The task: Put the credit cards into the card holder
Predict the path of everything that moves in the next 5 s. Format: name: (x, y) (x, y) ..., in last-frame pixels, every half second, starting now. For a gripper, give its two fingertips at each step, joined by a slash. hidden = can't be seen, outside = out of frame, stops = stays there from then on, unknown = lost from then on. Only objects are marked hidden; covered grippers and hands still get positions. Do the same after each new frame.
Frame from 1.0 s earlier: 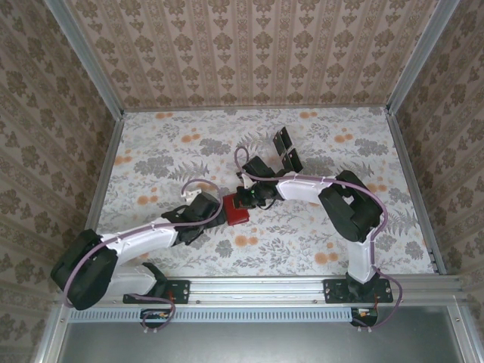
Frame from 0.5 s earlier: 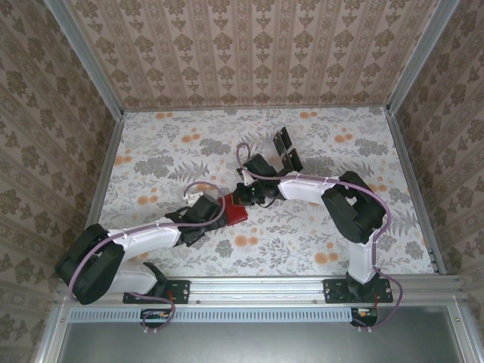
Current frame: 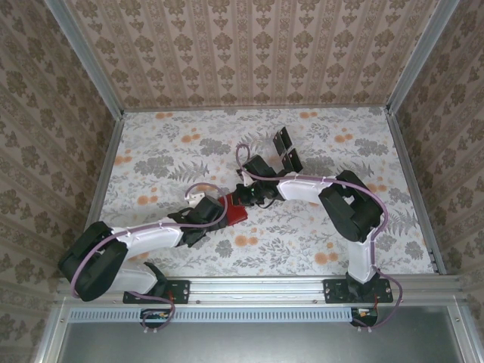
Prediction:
robot's left gripper: (195, 220)/(220, 215) (195, 220)/(220, 215) (195, 220)/(220, 214) (195, 220)/(220, 214) (196, 220)/(221, 214) (195, 214)/(219, 206) (184, 189)/(210, 182) (159, 168)/(189, 165) (132, 177)/(161, 172) (141, 174)/(168, 172) (141, 176)/(168, 175)
robot's right gripper: (234, 202)/(234, 202) (233, 205)/(233, 205) (233, 205)/(233, 205) (235, 205)/(235, 205) (234, 205)/(234, 205) (229, 200)/(239, 201) (241, 145)/(262, 149) (302, 143)/(327, 151) (332, 150)/(360, 158) (341, 161)/(369, 169) (338, 162)/(366, 168)

